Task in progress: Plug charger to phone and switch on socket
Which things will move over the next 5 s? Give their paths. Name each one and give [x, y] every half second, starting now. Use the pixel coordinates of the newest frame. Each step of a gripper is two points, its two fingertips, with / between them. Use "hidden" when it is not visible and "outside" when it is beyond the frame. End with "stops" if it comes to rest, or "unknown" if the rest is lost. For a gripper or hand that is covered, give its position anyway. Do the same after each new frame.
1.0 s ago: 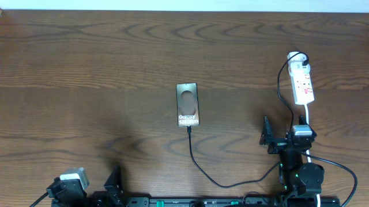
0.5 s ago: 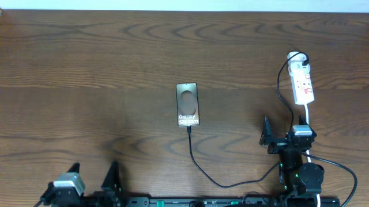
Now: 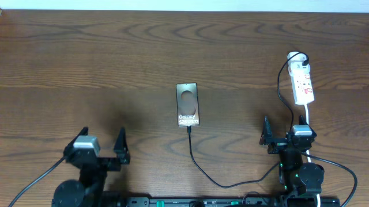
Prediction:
robot's left gripper: [89, 127]/[123, 128] [98, 116]/[129, 117] [96, 118]/[126, 117] stops

